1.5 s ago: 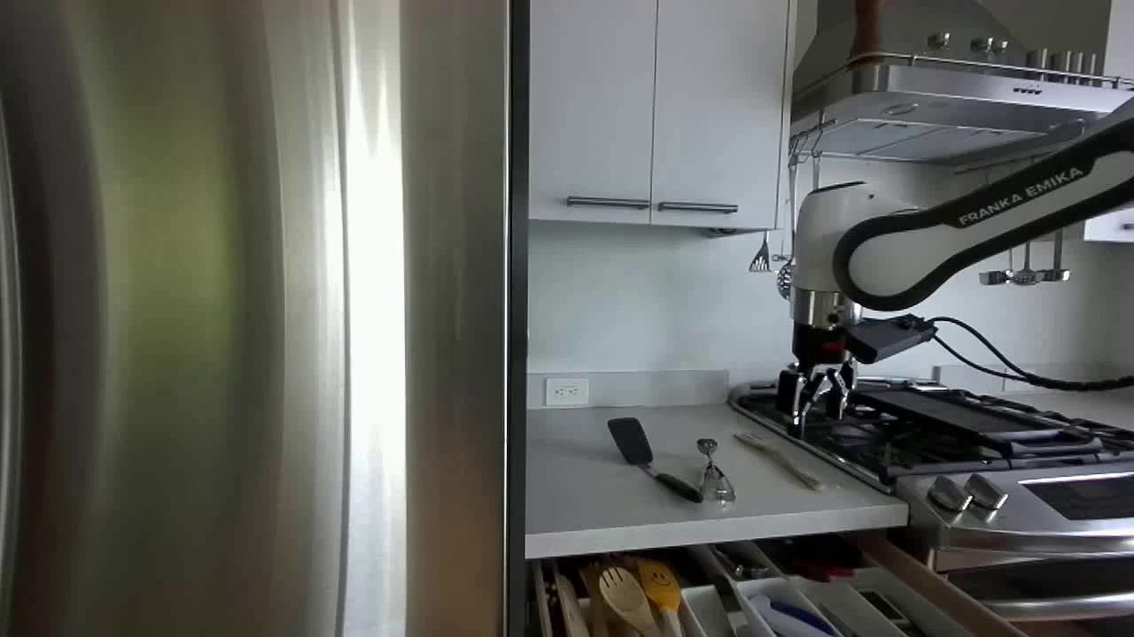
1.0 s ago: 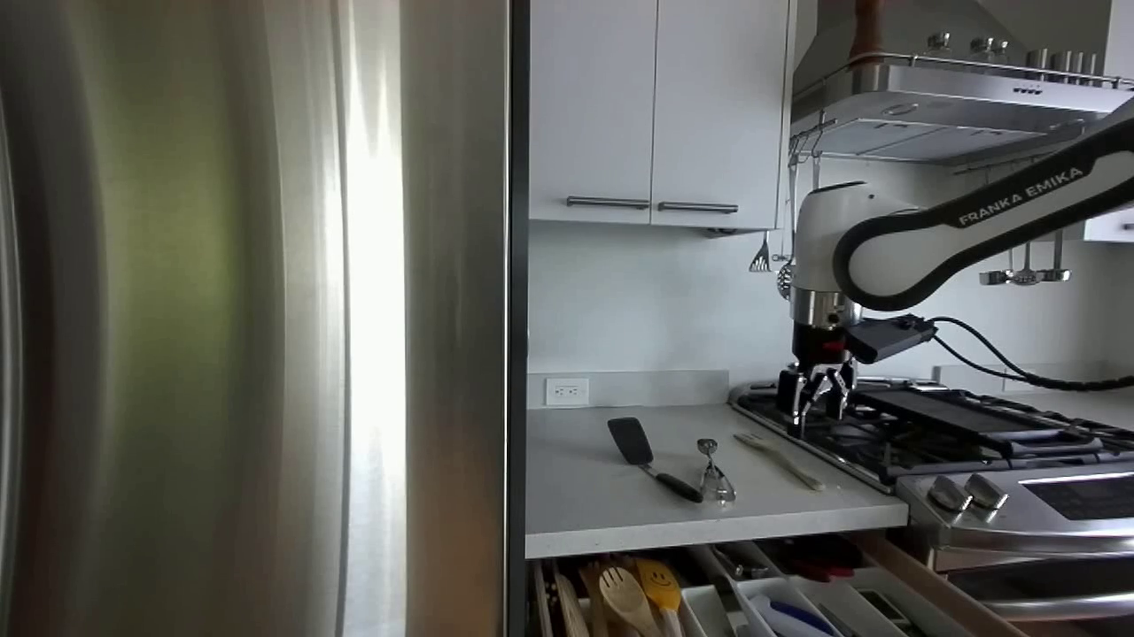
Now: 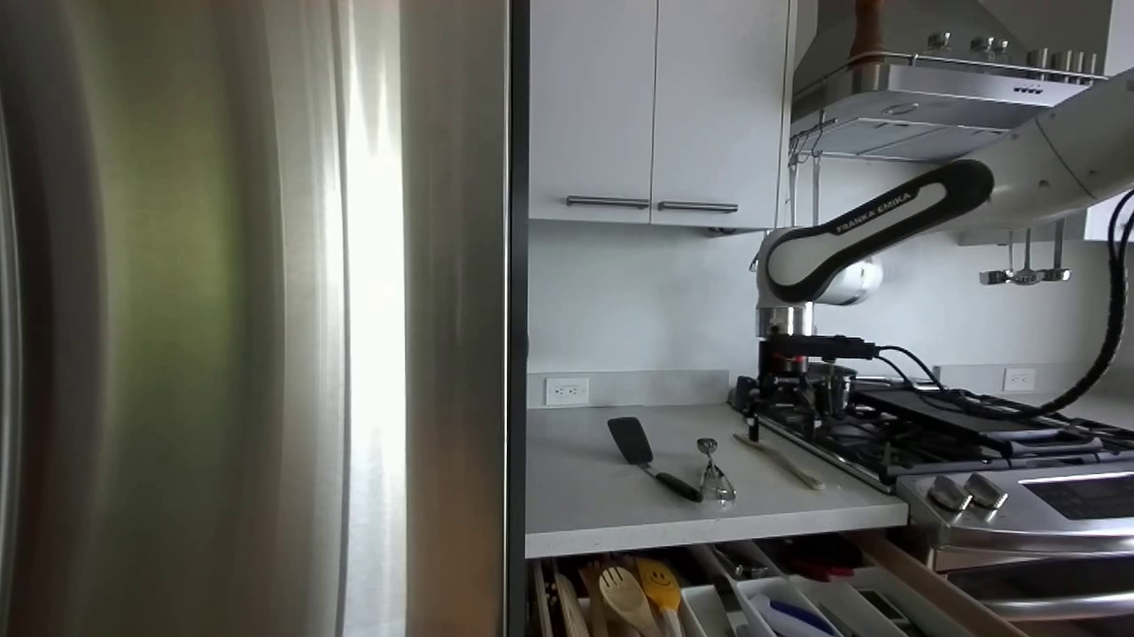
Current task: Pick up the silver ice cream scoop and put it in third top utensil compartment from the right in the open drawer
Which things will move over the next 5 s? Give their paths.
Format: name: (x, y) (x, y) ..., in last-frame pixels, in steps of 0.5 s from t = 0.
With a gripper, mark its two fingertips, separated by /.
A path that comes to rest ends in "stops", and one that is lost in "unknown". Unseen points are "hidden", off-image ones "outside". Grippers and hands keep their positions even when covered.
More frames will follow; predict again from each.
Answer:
gripper: (809, 442)/(759, 442) (772, 463)/(719, 453) (764, 466)/(711, 455) (754, 469)/(712, 460) (740, 474)/(709, 467) (728, 481)/(709, 477) (726, 489)/(716, 487) stops

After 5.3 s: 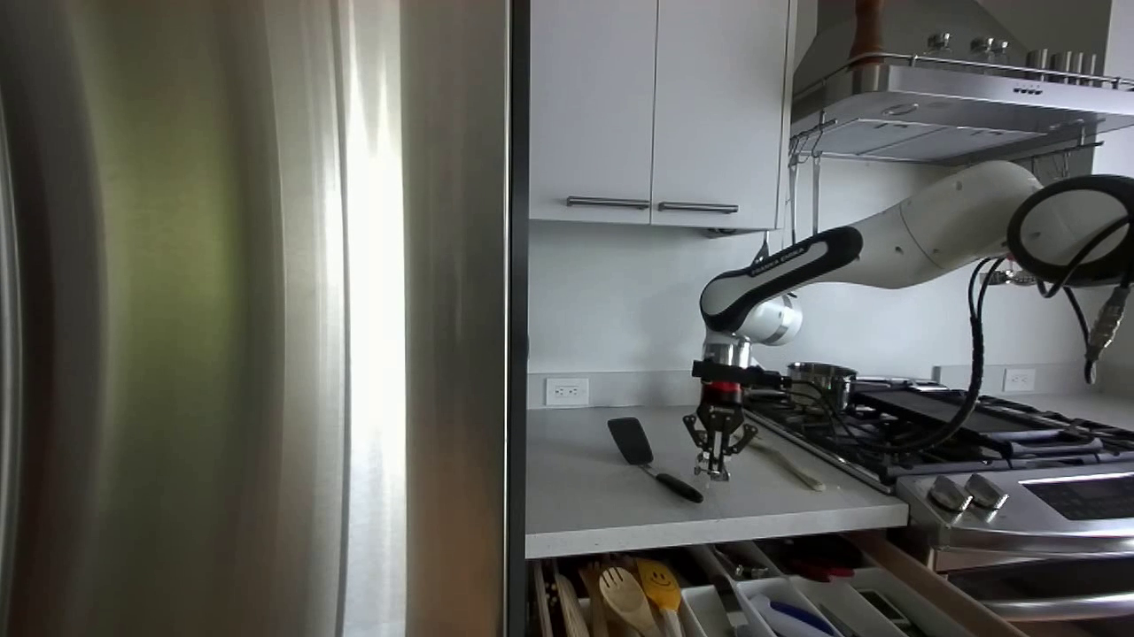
silver ice cream scoop: (712, 455) (731, 451) (791, 458) (837, 486) (847, 504) (845, 525) (843, 548) (840, 572) (827, 574) (813, 575) (799, 574)
gripper: (719, 477)/(713, 476) (740, 473)/(733, 472) (823, 470)/(814, 471) (899, 487)/(890, 489) (909, 499)/(899, 500) (915, 527)/(906, 529) (907, 563)/(898, 565) (884, 579)/(876, 581) (855, 586)/(847, 587) (845, 594)/(837, 595) (825, 589)/(817, 590)

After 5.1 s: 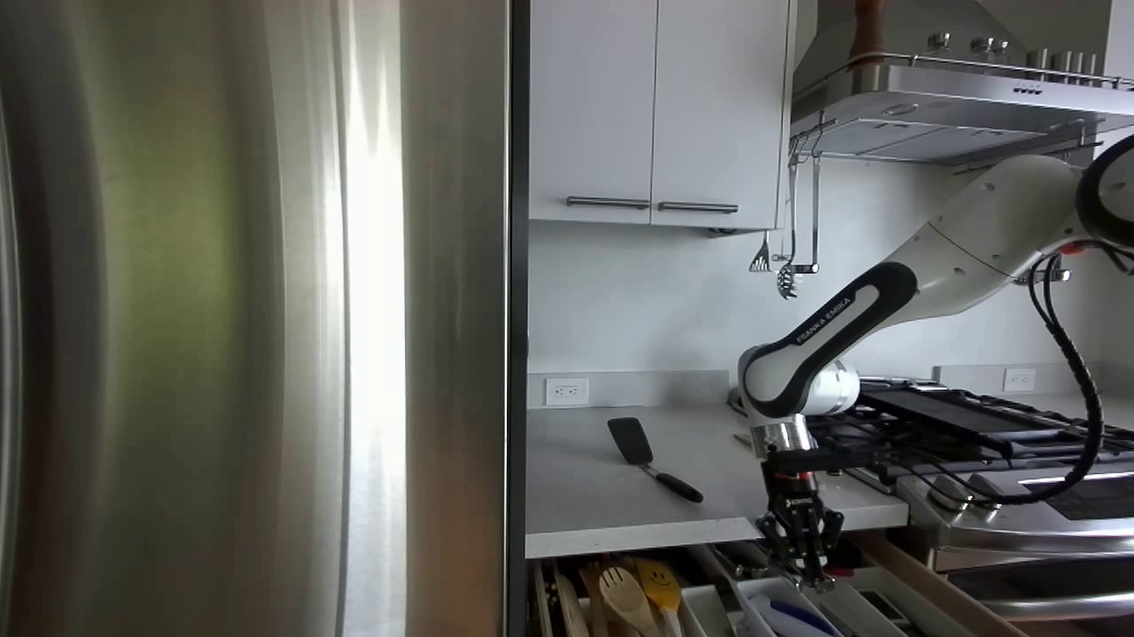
silver ice cream scoop: (796, 573) (791, 573) (780, 572) (772, 576) (766, 579) (763, 577) (762, 576) stops
gripper: (820, 585)/(813, 586) (816, 585)/(809, 586) (801, 581)/(795, 582) (794, 591)/(787, 591) (797, 591)/(776, 594) (782, 571)/(760, 573) (771, 556)/(765, 557) (774, 558)/(773, 558) (802, 578)/(801, 578) (789, 589)/(788, 589) (769, 582)/(769, 582)

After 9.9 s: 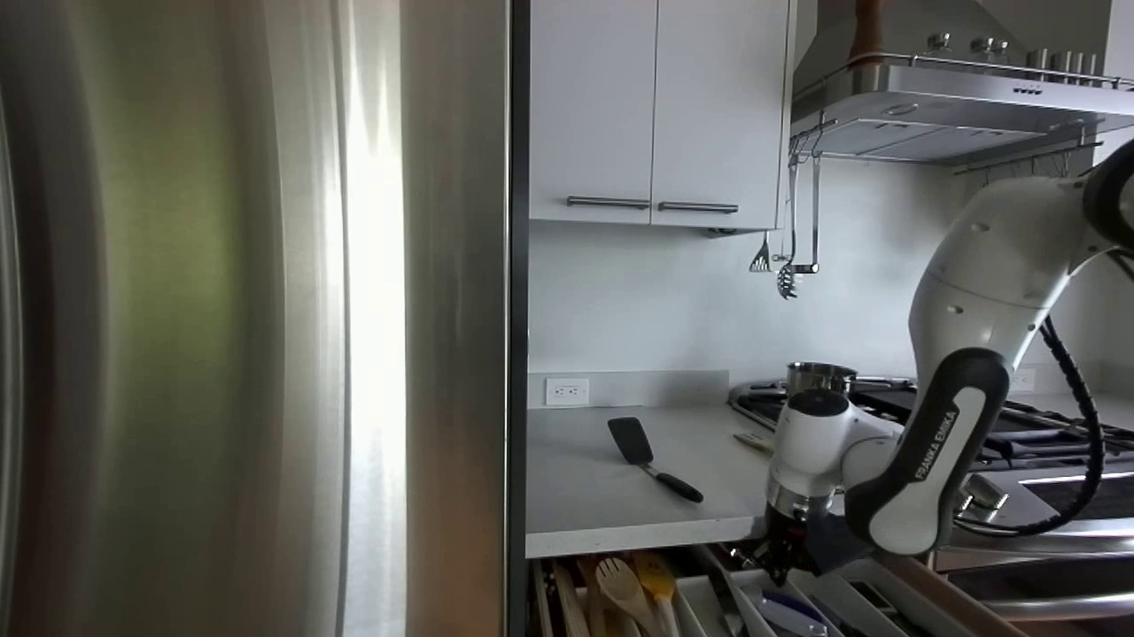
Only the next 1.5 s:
gripper: (775, 581)/(775, 582) (802, 554)/(801, 554) (806, 512)/(790, 516) (816, 421)/(778, 423)

